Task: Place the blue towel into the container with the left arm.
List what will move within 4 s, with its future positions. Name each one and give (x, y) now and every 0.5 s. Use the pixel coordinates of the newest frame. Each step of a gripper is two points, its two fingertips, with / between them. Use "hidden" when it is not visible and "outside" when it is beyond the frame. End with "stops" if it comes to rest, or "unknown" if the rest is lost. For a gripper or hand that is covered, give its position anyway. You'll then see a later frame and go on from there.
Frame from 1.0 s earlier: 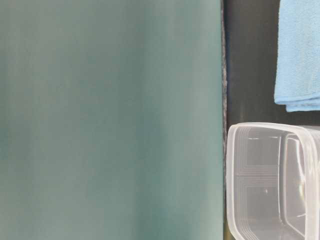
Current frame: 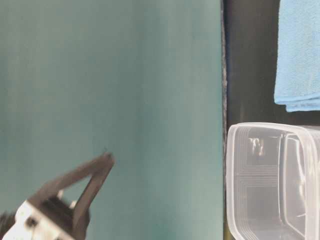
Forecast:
blue folded towel: (300, 55) (300, 55) (300, 55) (300, 55) (305, 51) (226, 53) (214, 144) (217, 182) (262, 182)
black robot gripper: (112, 159)/(107, 154) (206, 99)/(202, 94) (300, 39)/(298, 33) (319, 32)/(319, 24) (318, 25)/(318, 21) (203, 39)/(201, 36) (196, 147)/(194, 143) (201, 192)/(198, 187) (162, 201)/(159, 189)

